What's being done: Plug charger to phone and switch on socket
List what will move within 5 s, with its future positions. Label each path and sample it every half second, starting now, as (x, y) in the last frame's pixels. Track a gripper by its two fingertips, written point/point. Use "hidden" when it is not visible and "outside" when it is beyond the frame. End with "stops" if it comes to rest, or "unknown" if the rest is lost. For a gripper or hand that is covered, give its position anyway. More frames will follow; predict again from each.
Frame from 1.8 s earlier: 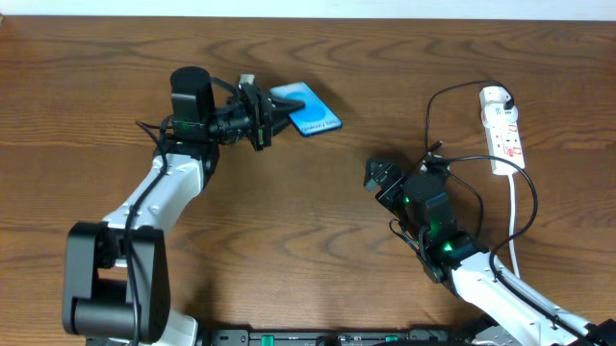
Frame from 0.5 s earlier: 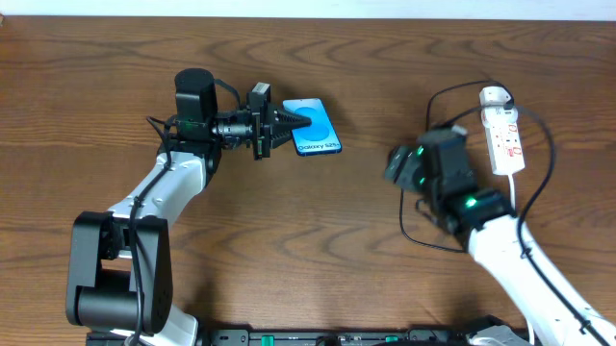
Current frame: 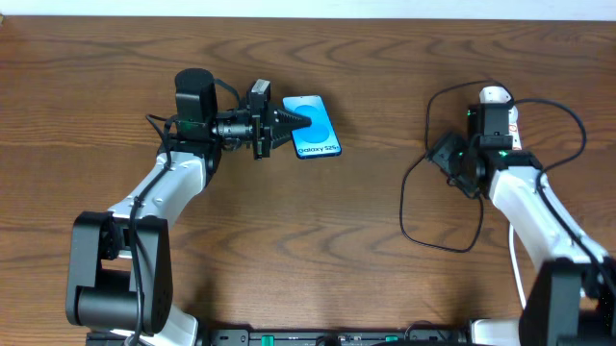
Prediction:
blue-screen smartphone: (312, 127) (310, 121) (309, 119) (309, 119) (309, 119) (309, 119) (282, 110) (268, 106) (269, 107) (269, 107) (278, 106)
robot's left gripper: (310, 123)/(310, 122) (308, 118)/(308, 117) (307, 115)/(307, 114) (307, 115)/(307, 114) (307, 116)/(307, 114) (307, 115)/(307, 114) (300, 113)/(300, 112) (266, 103)/(266, 101) (267, 103)/(266, 102) (267, 103)/(266, 102) (272, 105)/(272, 103)
robot's right gripper: (433, 150)/(455, 169) (424, 160)/(439, 174) (420, 151)/(434, 169) (416, 151)/(426, 165) (406, 163)/(406, 163) (379, 178)/(383, 178) (364, 183)/(392, 182) (371, 170)/(394, 172) (370, 166)/(386, 167) (377, 164)/(380, 165) (370, 159)/(370, 159)

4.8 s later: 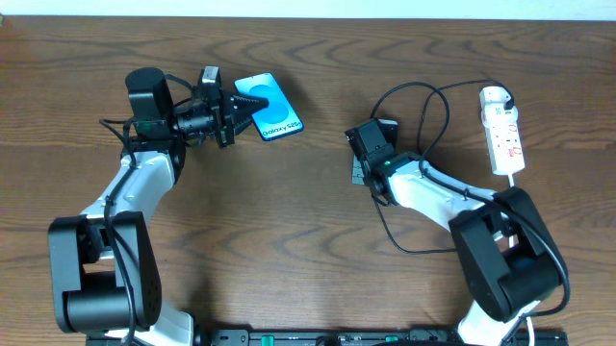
blue-screen smartphone: (269, 107) (293, 105) (310, 104) (314, 104) stops
black charging cable: (435, 172) (440, 176) (440, 179) (432, 179) (423, 180) stops
robot's left gripper: (267, 103)/(267, 102) (296, 107)/(296, 106) (317, 107)/(317, 107) (319, 105)/(319, 104) stops
robot's right gripper: (376, 164)/(376, 164) (402, 154)/(402, 154) (371, 202)/(371, 202) (357, 192)/(357, 192) (348, 182)/(348, 182) (343, 177)/(343, 177) stops

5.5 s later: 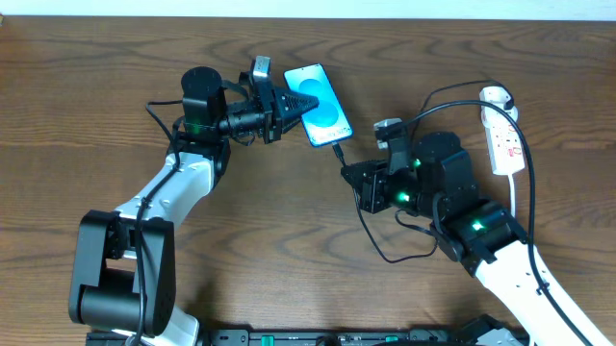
blue-screen smartphone: (319, 105) (316, 104) (315, 104) (317, 91) (333, 108) (333, 106) (331, 105) (330, 104) (336, 96) (364, 86) (380, 91)
black charging cable: (420, 176) (419, 174) (418, 174) (415, 171) (419, 177) (419, 176) (419, 176) (419, 175) (423, 172) (433, 170) (434, 173)
robot's left gripper: (317, 102)/(318, 101) (316, 101)/(316, 100) (316, 102)/(316, 101) (321, 96)/(322, 96) (337, 114)/(337, 114) (336, 111)/(337, 111) (336, 110)/(337, 110) (334, 108)/(334, 108) (343, 105)/(344, 104) (373, 87)/(374, 86) (382, 114)/(383, 114)
robot's right gripper: (344, 171)/(344, 171) (339, 163)/(339, 163) (338, 161)/(338, 161) (334, 153)/(334, 153) (340, 164)/(357, 156) (335, 188)/(355, 179) (339, 165)/(347, 162) (341, 158)/(341, 158) (345, 175)/(393, 159) (473, 204)/(534, 201) (483, 204)/(545, 206)

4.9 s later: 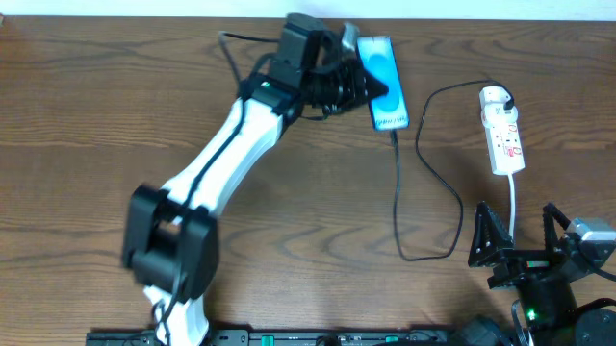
blue-screen smartphone: (382, 84) (374, 120) (366, 154) (363, 154) stops
black charging cable: (434, 171) (434, 179) (433, 185) stops
robot's left gripper: (386, 93)/(387, 93) (370, 153)/(371, 152) (367, 160)/(368, 160) (365, 160)/(366, 159) (358, 160)/(367, 158) (355, 160)/(368, 157) (346, 160)/(361, 157) (323, 153)/(352, 149) (206, 95)/(247, 88) (131, 161)/(184, 151) (124, 218)/(178, 209)
robot's right gripper: (483, 205)/(545, 206) (479, 201)/(539, 205) (452, 187)/(512, 192) (443, 179)/(503, 184) (443, 178)/(503, 183) (443, 178)/(503, 183) (443, 178)/(503, 183) (439, 183)/(499, 188) (491, 182)/(491, 182) (531, 179)/(531, 179) (533, 139)/(533, 139)

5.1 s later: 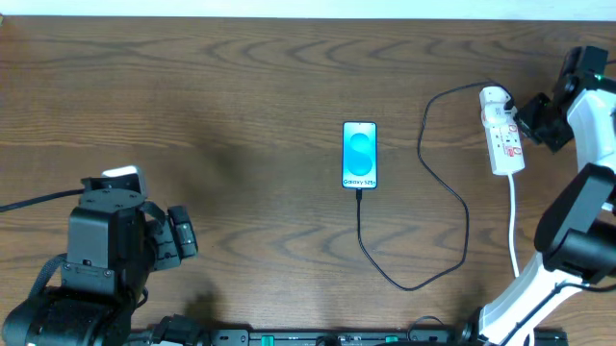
robot's right gripper: (531, 133)/(531, 133) (522, 127)/(522, 127) (518, 124)/(518, 124) (513, 127)/(513, 127) (504, 125)/(504, 125) (564, 109)/(564, 109) (548, 197)/(611, 236) (537, 224)/(602, 258) (495, 199)/(550, 221) (467, 186)/(518, 195) (460, 190)/(509, 195)

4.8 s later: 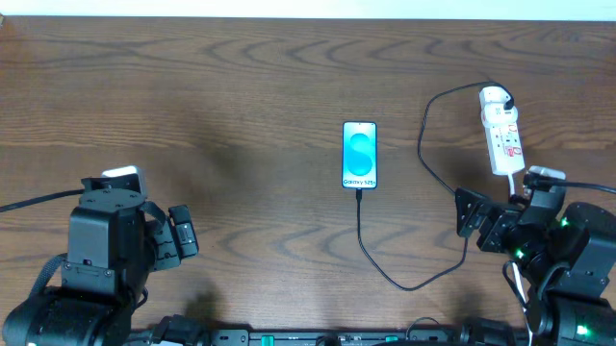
robot's right gripper: (460, 192)/(509, 198) (461, 199)/(512, 201) (456, 204)/(507, 205) (450, 206)/(499, 205) (442, 218)/(493, 211) (438, 252)/(491, 240) (434, 262)/(487, 251) (434, 262)/(487, 251) (434, 262)/(487, 251) (434, 262)/(487, 251) (439, 258)/(493, 247)

